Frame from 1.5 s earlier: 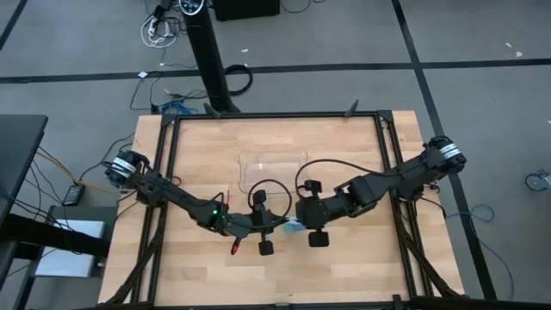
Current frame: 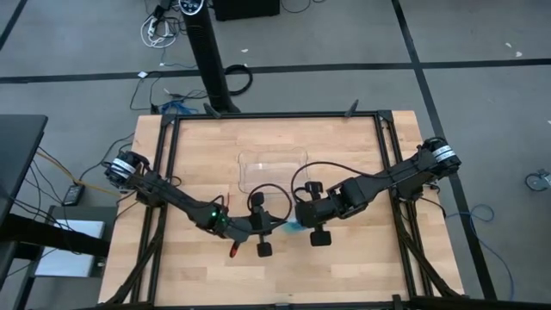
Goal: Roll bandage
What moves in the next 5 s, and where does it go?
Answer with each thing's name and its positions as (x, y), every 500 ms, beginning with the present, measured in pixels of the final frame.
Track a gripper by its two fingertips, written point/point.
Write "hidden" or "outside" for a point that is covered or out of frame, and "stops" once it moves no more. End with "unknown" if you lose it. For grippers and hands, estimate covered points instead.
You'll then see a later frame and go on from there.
blue bandage in clear bag: (291, 226) (292, 225) (292, 224) (293, 224) (293, 224) (292, 224) (292, 223) (293, 222) (290, 221) (292, 197) (291, 173)
robot's left gripper: (286, 221)/(286, 222) (284, 223)/(284, 223) (283, 223)/(283, 223) (282, 225)/(282, 225) (282, 225)/(282, 225) (281, 226)/(281, 226) (279, 228)/(279, 228) (279, 228)/(279, 228) (278, 223)/(278, 223) (287, 189)/(287, 189) (289, 161)/(289, 161)
robot's right gripper: (302, 217)/(302, 217) (317, 221)/(317, 221) (312, 218)/(312, 216) (307, 218)/(306, 210) (303, 218)/(302, 212) (303, 213)/(303, 212) (308, 212)/(308, 212) (315, 212)/(315, 212) (317, 212)/(316, 207) (324, 201)/(325, 195) (324, 206)/(324, 201)

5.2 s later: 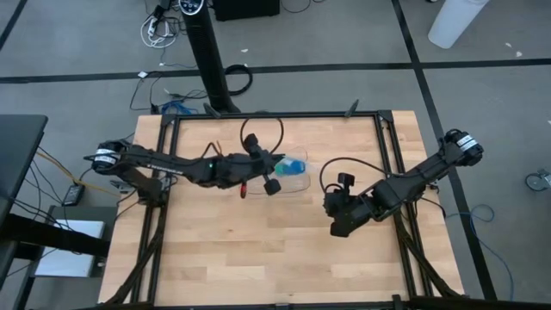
blue bandage in clear bag: (288, 167) (286, 174) (286, 176) (285, 176) (285, 176) (279, 177) (276, 182) (282, 181) (289, 174) stops
robot's left gripper: (285, 156)/(285, 156) (275, 162)/(275, 162) (266, 170)/(266, 170) (266, 173)/(266, 174) (264, 160)/(265, 165) (257, 160)/(258, 164) (256, 168)/(257, 172) (259, 163)/(260, 171) (275, 153)/(277, 161) (289, 155)/(291, 163) (278, 169)/(280, 176)
robot's right gripper: (324, 205)/(325, 201) (320, 206)/(321, 202) (318, 206)/(319, 202) (318, 206)/(318, 202) (317, 202)/(318, 199) (315, 202)/(316, 198) (313, 203)/(314, 199) stops

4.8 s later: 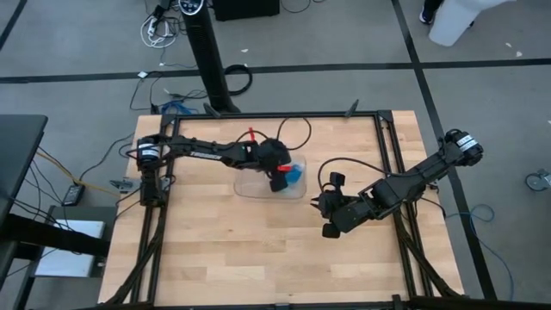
blue bandage in clear bag: (291, 174) (287, 176) (283, 178) stops
robot's left gripper: (286, 164)/(288, 171) (277, 169)/(279, 177) (275, 164)/(276, 172) (309, 184)/(309, 194) (297, 226)/(295, 237) (253, 203)/(252, 213) (230, 210)/(227, 219) (227, 215)/(223, 224) (229, 209)/(225, 219) (229, 210)/(225, 219) (224, 205)/(220, 215)
robot's right gripper: (311, 204)/(312, 201) (311, 204)/(312, 201) (312, 205)/(312, 202) (328, 197)/(329, 194) (354, 203)/(354, 201) (366, 205)/(365, 203) (368, 212)/(367, 210) (370, 221)/(369, 219) (367, 223)/(366, 221) (367, 223)/(366, 221) (361, 231)/(360, 229)

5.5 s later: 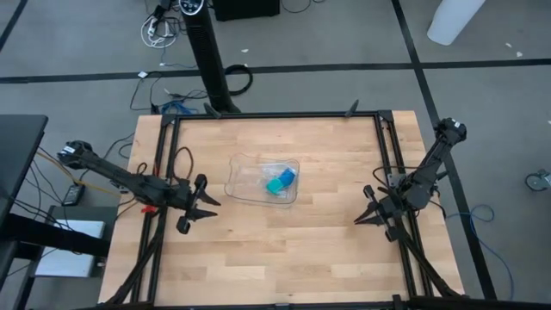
robot's left gripper: (221, 205)/(218, 215) (216, 206)/(213, 215) (213, 202)/(209, 211) (213, 202)/(209, 211) (213, 203)/(209, 212) (212, 202)/(209, 211) (214, 197)/(212, 206) stops
robot's right gripper: (356, 224)/(355, 222) (346, 206)/(345, 205) (342, 193)/(342, 192) (347, 161)/(347, 160) (359, 134)/(360, 133) stops

